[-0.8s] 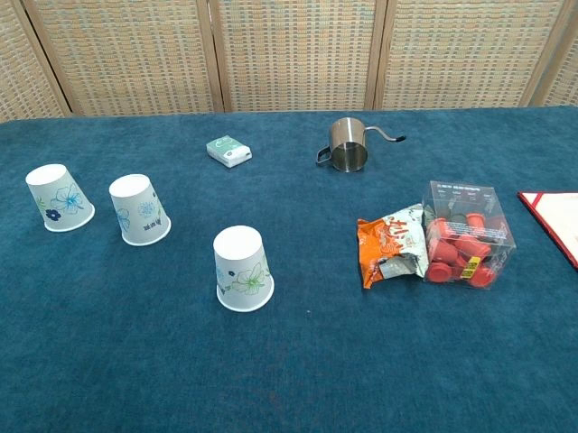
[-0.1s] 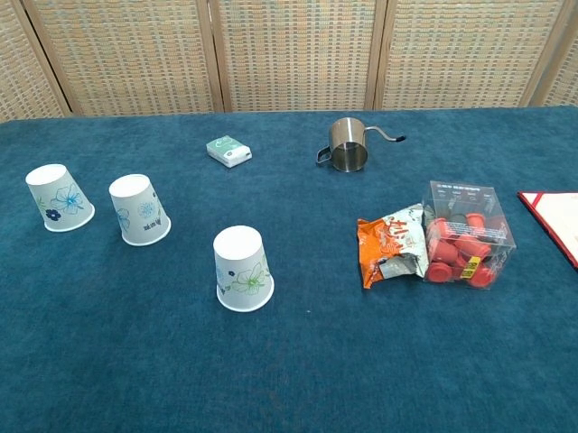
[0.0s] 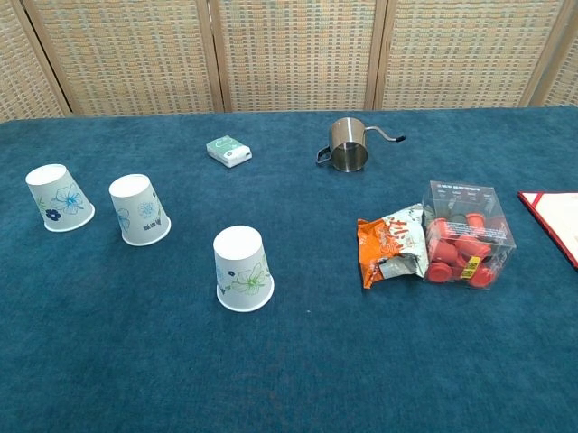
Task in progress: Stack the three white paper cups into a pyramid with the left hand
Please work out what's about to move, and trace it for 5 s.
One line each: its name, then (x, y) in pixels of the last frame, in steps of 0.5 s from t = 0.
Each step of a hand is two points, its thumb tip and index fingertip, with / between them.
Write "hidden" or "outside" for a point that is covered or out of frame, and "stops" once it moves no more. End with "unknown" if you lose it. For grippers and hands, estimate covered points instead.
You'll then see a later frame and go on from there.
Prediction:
white paper cup with blue flower: (60, 198) (60, 198) (60, 196) (69, 192) (80, 196) (92, 201) stops
white paper cup with green flower: (243, 270) (243, 270) (243, 270) (243, 270) (243, 270) (243, 270) (243, 270) (243, 270) (243, 270) (241, 270) (230, 240)
left robot hand: outside (45, 200)/(74, 148) (48, 200)/(66, 160) (57, 196)/(73, 160) (68, 200)/(85, 163) (75, 204)/(102, 154) (88, 192)/(136, 109) (121, 194)/(193, 85) (199, 275)/(290, 194) (215, 283)/(271, 232) (212, 252)/(247, 212)

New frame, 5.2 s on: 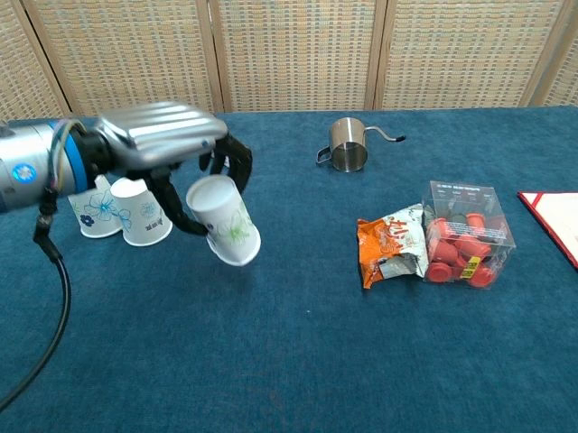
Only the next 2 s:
white paper cup with green flower: (224, 220) (75, 146) (65, 145) (87, 149) (102, 152)
left robot hand: (207, 232)/(239, 191) (59, 157)/(81, 117) (51, 157)/(71, 118) (70, 159)/(100, 103) (79, 160)/(122, 78)

